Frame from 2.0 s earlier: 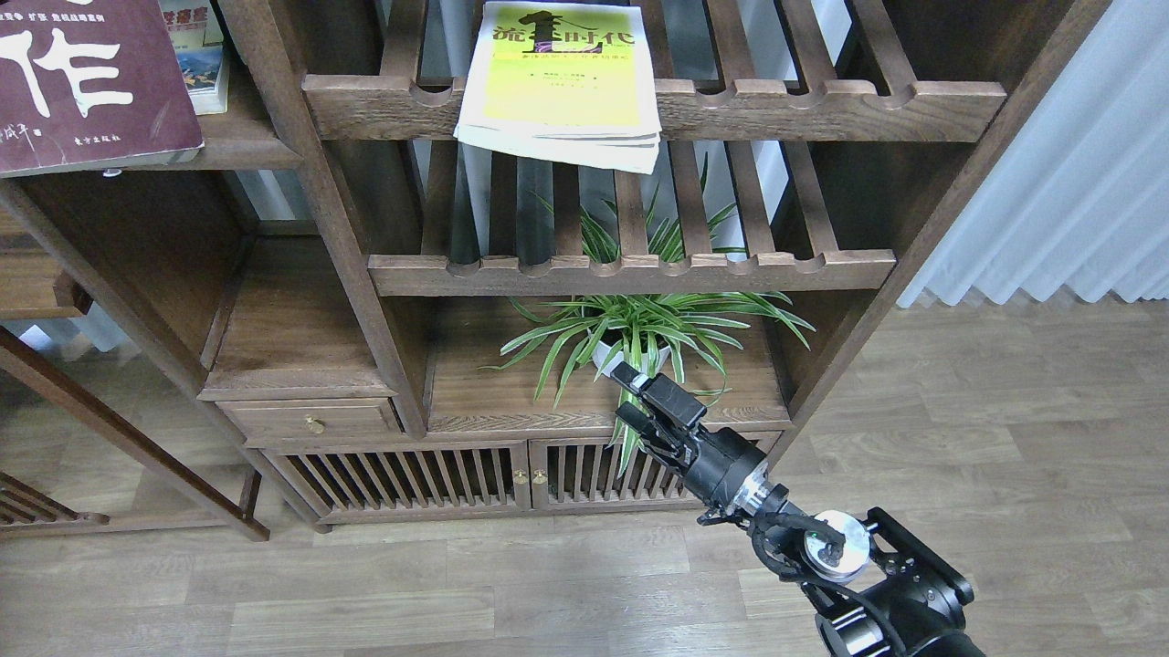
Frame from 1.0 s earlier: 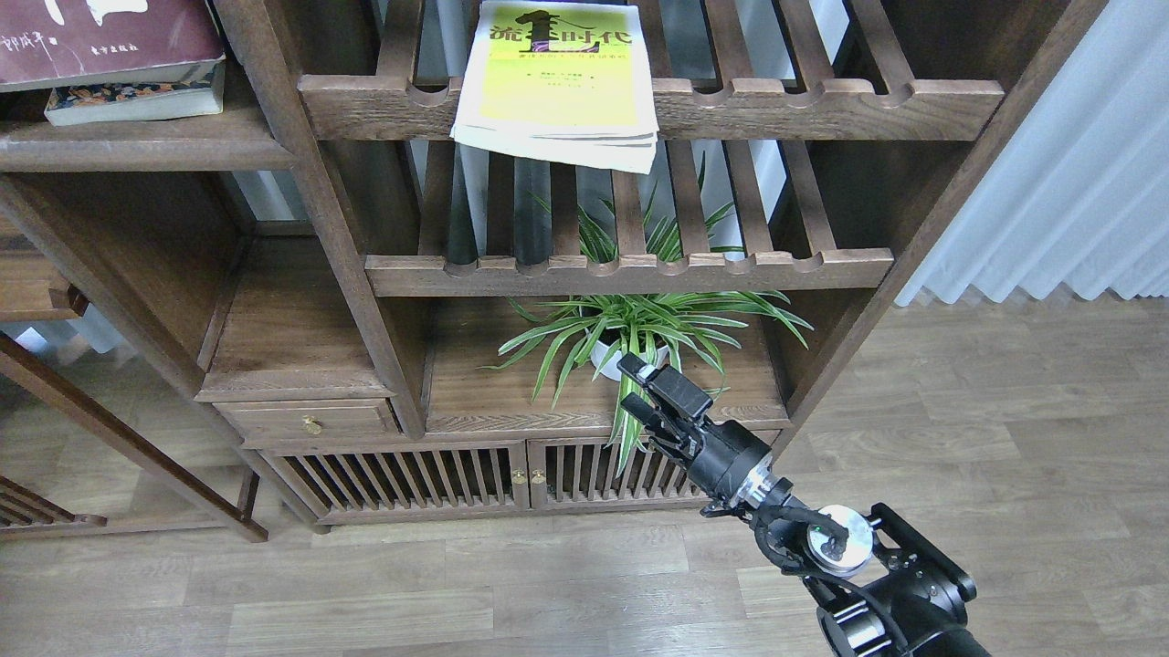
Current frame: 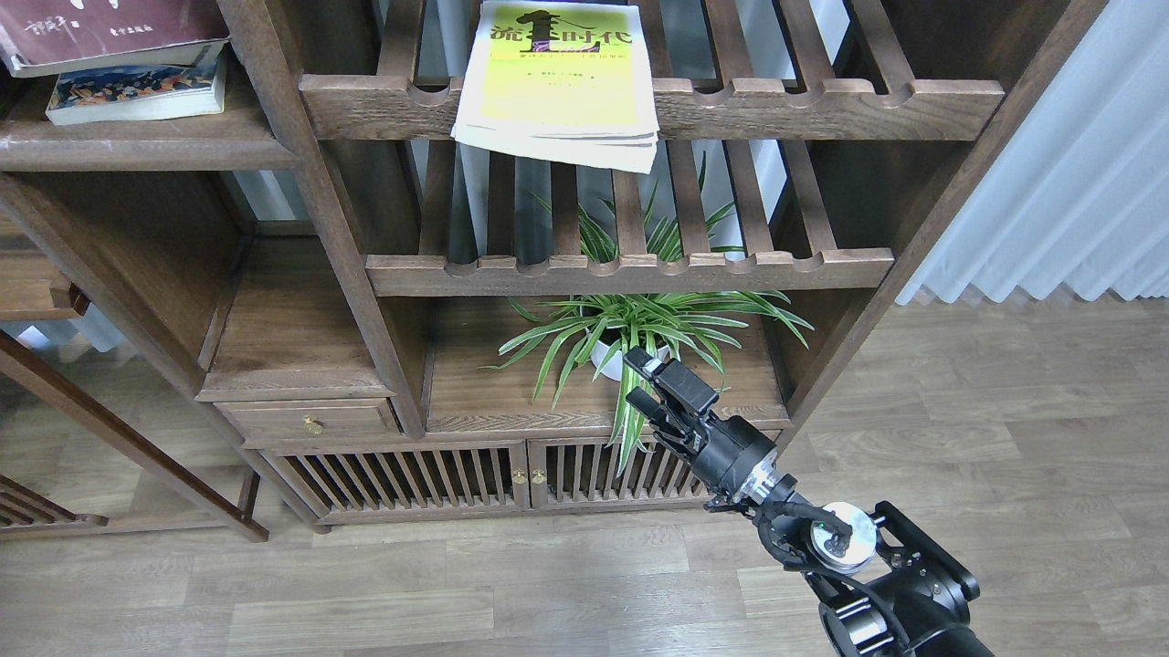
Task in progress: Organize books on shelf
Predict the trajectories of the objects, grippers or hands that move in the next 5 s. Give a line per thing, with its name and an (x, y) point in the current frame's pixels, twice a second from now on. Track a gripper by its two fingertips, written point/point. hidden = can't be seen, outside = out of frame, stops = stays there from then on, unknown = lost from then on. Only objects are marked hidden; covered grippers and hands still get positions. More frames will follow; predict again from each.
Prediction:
maroon book with white characters: (110, 5) (173, 12) (128, 39) (128, 84) stops
robot's left gripper: outside outside outside outside outside outside/(79, 8) outside/(8, 79) outside (98, 429)/(161, 482) (205, 500)/(263, 543) (198, 516)/(256, 557)
robot's right gripper: (653, 354)/(601, 401) (653, 355)/(602, 401) (653, 353)/(602, 400) (651, 342)/(599, 390) (650, 339)/(599, 386) (652, 341)/(600, 388) (652, 342)/(600, 390) (654, 344)/(601, 392) (654, 306)/(597, 354) (668, 233)/(606, 290) (657, 170)/(591, 231)

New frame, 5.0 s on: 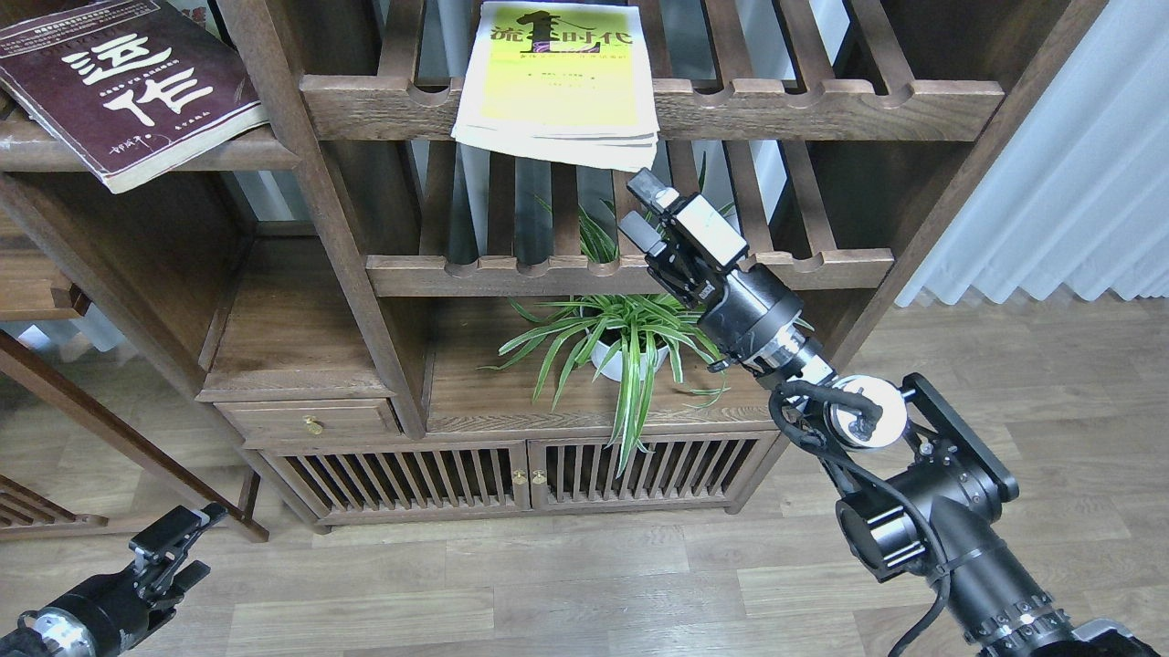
yellow-green book: (559, 82) (555, 73) (553, 73) (552, 73) (552, 73) (552, 73) (547, 72) (541, 73) (568, 76) (634, 93) (621, 146)
robot's left gripper: (197, 517)/(256, 557) (196, 522)/(255, 563) (194, 527)/(253, 567) (183, 534)/(243, 574) (183, 532)/(244, 572) (184, 533)/(244, 572) (184, 534)/(244, 573) (178, 535)/(239, 574) (179, 527)/(240, 565) (226, 401)/(294, 433) (354, 315)/(414, 352)
robot's right gripper: (657, 171)/(591, 231) (660, 141)/(592, 199) (703, 123)/(630, 178) (680, 108)/(608, 164) (634, 92)/(562, 151) (627, 85)/(558, 141) (600, 86)/(557, 123) (567, 99)/(565, 101) (610, 95)/(610, 95) (677, 101)/(676, 103) (645, 240)/(644, 241)

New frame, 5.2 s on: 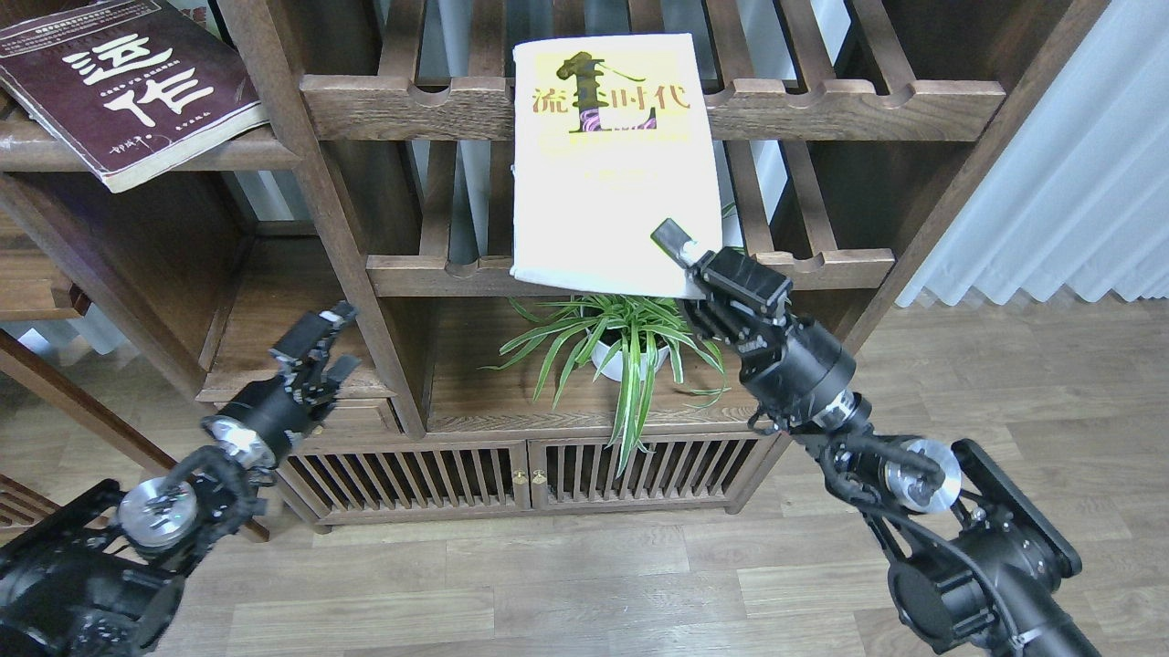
yellow-green book: (614, 164) (648, 246) (643, 275) (621, 317) (571, 331) (561, 371) (531, 388) (530, 386) (537, 375) (505, 390) (404, 446)
robot's left gripper: (405, 341)/(461, 382) (446, 377)/(497, 423) (443, 396)/(494, 442) (456, 389)/(508, 436) (432, 385)/(487, 435) (406, 368)/(465, 414) (447, 346)/(506, 390) (513, 358)/(563, 396) (531, 372)/(532, 373) (482, 405)/(482, 405) (389, 432)/(390, 434)
robot's right gripper: (648, 266)/(647, 267) (674, 331)/(673, 332) (675, 348)/(674, 349) (632, 334)/(630, 335) (598, 354)/(597, 355) (592, 389)/(590, 391) (544, 408)/(543, 410) (536, 402)/(534, 404) (536, 400)/(535, 402) (570, 397)/(532, 445) (600, 404)/(556, 459)

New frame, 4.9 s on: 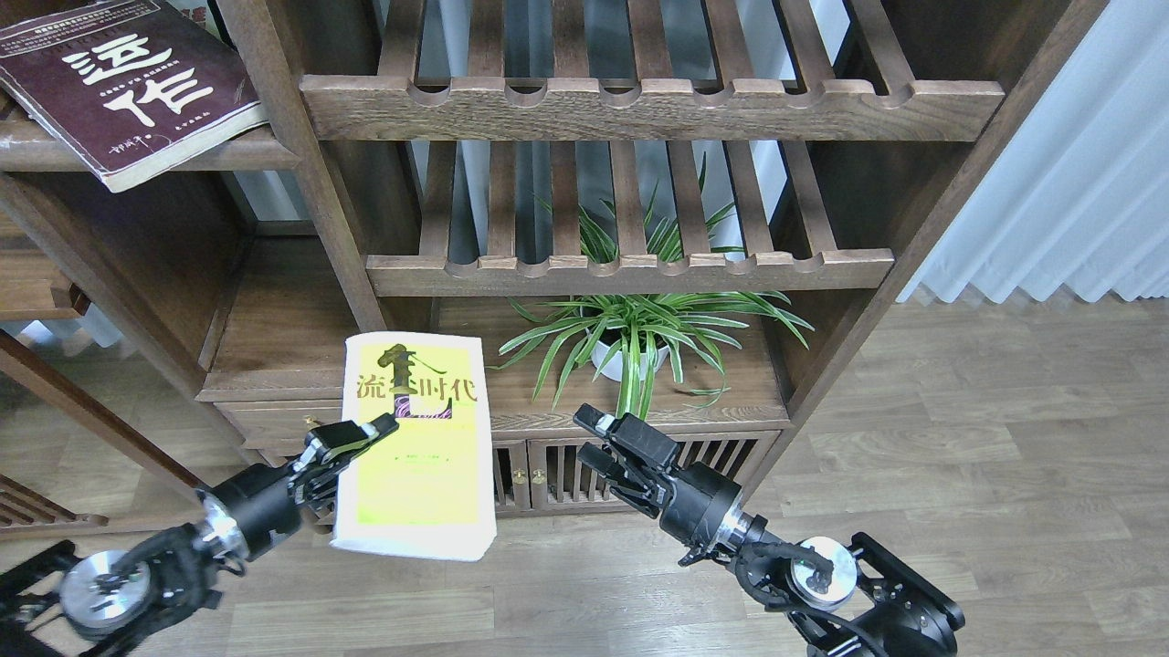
maroon book with white characters: (128, 86) (128, 86) (128, 86) (128, 86) (128, 86) (128, 86) (128, 86) (136, 82) (149, 75) stops
yellow-green book: (415, 445) (369, 447) (246, 371) (186, 255) (92, 134) (16, 78) (7, 66) (17, 41) (31, 26) (52, 15) (80, 19)
robot's left gripper: (405, 426)/(406, 427) (317, 416)/(318, 418) (244, 349)/(245, 351) (165, 194)/(166, 197) (36, 86)/(38, 90) outside outside outside outside outside outside
robot's right gripper: (598, 407)/(553, 463) (602, 393)/(558, 449) (603, 379)/(561, 434) stops

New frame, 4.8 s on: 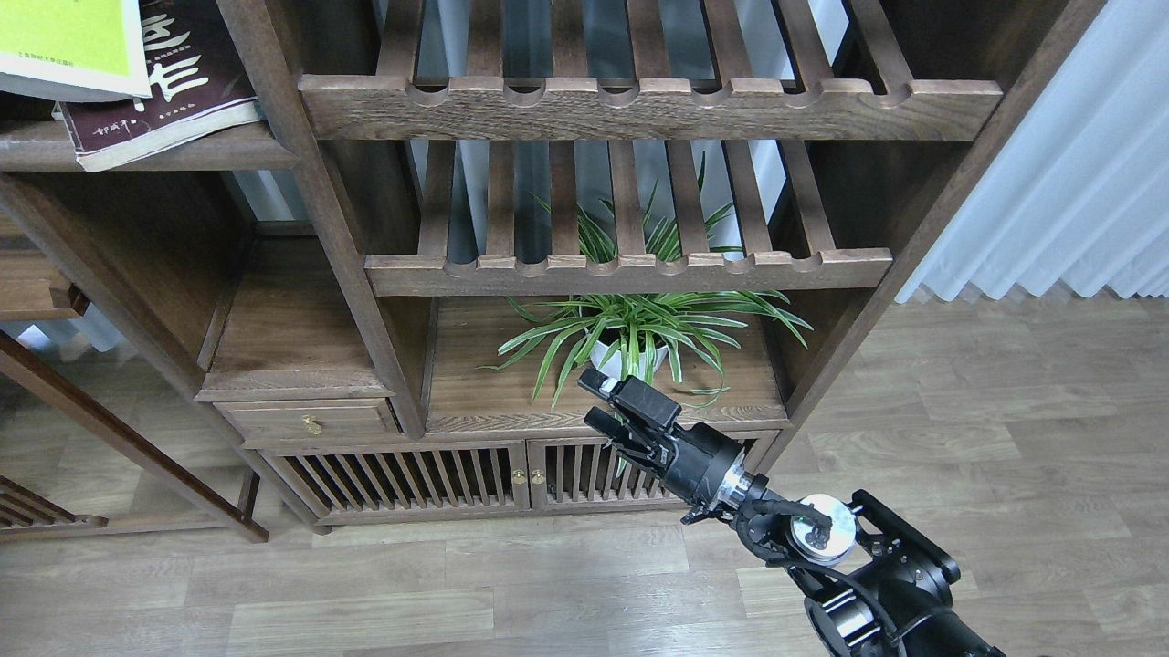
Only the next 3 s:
yellow-green book: (55, 15) (135, 29) (137, 38) (139, 46) stops
robot's left gripper: outside outside outside outside outside outside (185, 347)/(239, 408)

